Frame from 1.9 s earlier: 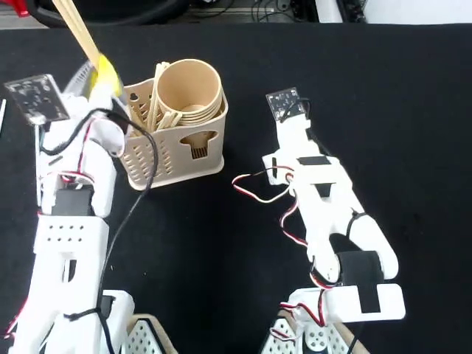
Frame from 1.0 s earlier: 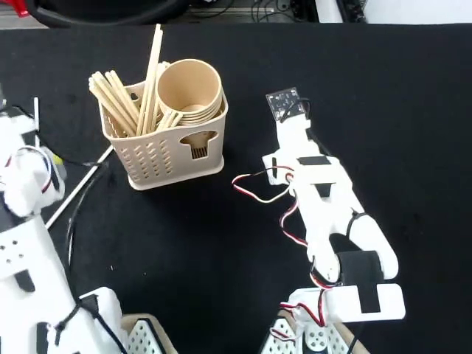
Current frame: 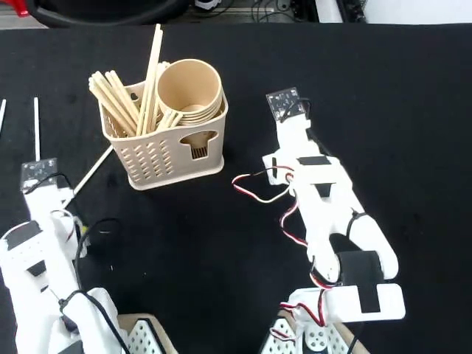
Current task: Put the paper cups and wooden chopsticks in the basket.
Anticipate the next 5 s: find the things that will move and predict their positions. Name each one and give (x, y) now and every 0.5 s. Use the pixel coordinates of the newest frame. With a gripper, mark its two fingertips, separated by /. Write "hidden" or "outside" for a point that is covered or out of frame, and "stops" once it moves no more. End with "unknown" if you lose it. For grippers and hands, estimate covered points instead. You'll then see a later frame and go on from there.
wooden chopstick: (70, 240) (70, 240) (70, 240) (68, 238) hidden (53, 78) (87, 85) (114, 96) (118, 111) stops
left gripper: (58, 232)/(80, 230) (59, 232)/(80, 229) (60, 232)/(79, 229) (46, 215)/(52, 213) (1, 162)/(3, 158) (8, 66)/(18, 58) (54, 49)/(71, 44) (71, 66)/(93, 64) (28, 105)/(54, 103) (25, 138)/(45, 133) (30, 144)/(43, 139)

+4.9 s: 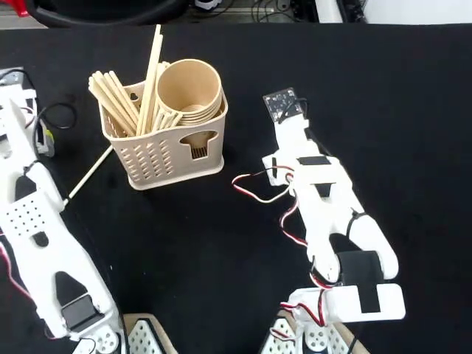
wooden chopstick: (38, 151) hidden hidden hidden hidden (65, 66) (80, 59) (110, 95) (122, 110) stops
left gripper: (32, 146)/(46, 142) (22, 135)/(30, 131) (11, 123)/(15, 120) (0, 112)/(0, 110) (7, 100)/(15, 97) (48, 82)/(58, 81) (79, 65)/(90, 63) (90, 79)/(110, 78) (68, 104)/(93, 101) (16, 127)/(38, 122) (0, 145)/(0, 136)

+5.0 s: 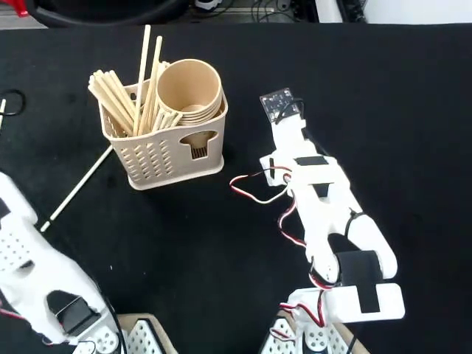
wooden chopstick: (140, 88) (140, 88) (140, 88) (140, 88) (140, 88) (140, 88) (140, 88) (140, 88) (140, 88) (151, 119) (151, 123)
wooden chopstick: (0, 129) (0, 129) (0, 129) hidden hidden hidden hidden (24, 87) (87, 62) (119, 111) (119, 111)
left gripper: (0, 145)/(0, 136) (0, 160)/(0, 153) (0, 166)/(0, 159) (0, 168)/(1, 163) (0, 168)/(2, 164) (0, 163)/(5, 160) (5, 144)/(13, 140) (43, 99)/(55, 94) (90, 72)/(98, 69) (92, 94)/(115, 87) (76, 139)/(98, 135)

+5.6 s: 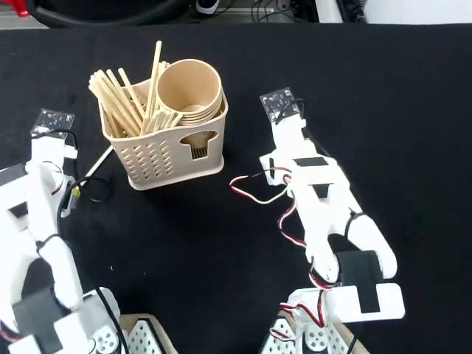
wooden chopstick: (78, 187) (78, 187) (75, 185) (76, 184) (74, 187) (56, 224) (55, 229) hidden hidden hidden (29, 100)
left gripper: (56, 192)/(77, 193) (73, 193)/(88, 197) (67, 187)/(78, 188) (67, 184)/(83, 188) (69, 192)/(76, 195) (48, 234)/(59, 236) (48, 221)/(71, 224) (57, 208)/(72, 210) (65, 195)/(73, 197) (38, 148)/(44, 147) (11, 101)/(15, 96)

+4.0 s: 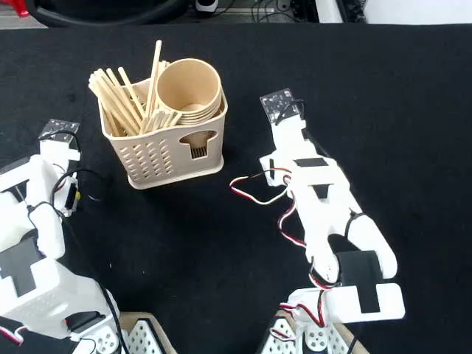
wooden chopstick: hidden hidden (29, 100) (71, 104) (113, 110) (113, 114) stops
left gripper: (65, 195)/(73, 197) (38, 148)/(44, 147) (11, 101)/(15, 96) (38, 84)/(53, 76) (74, 105)/(100, 97) (72, 153)/(96, 148) (75, 192)/(95, 189) (83, 224)/(95, 224) (80, 239)/(87, 238) stops
right gripper: (285, 162)/(293, 160) (285, 162)/(293, 160) (285, 162)/(293, 160) (285, 162)/(293, 160) (285, 163)/(293, 161) (286, 164)/(294, 162) (290, 182)/(298, 180) (297, 212)/(305, 209) (300, 240)/(308, 237) stops

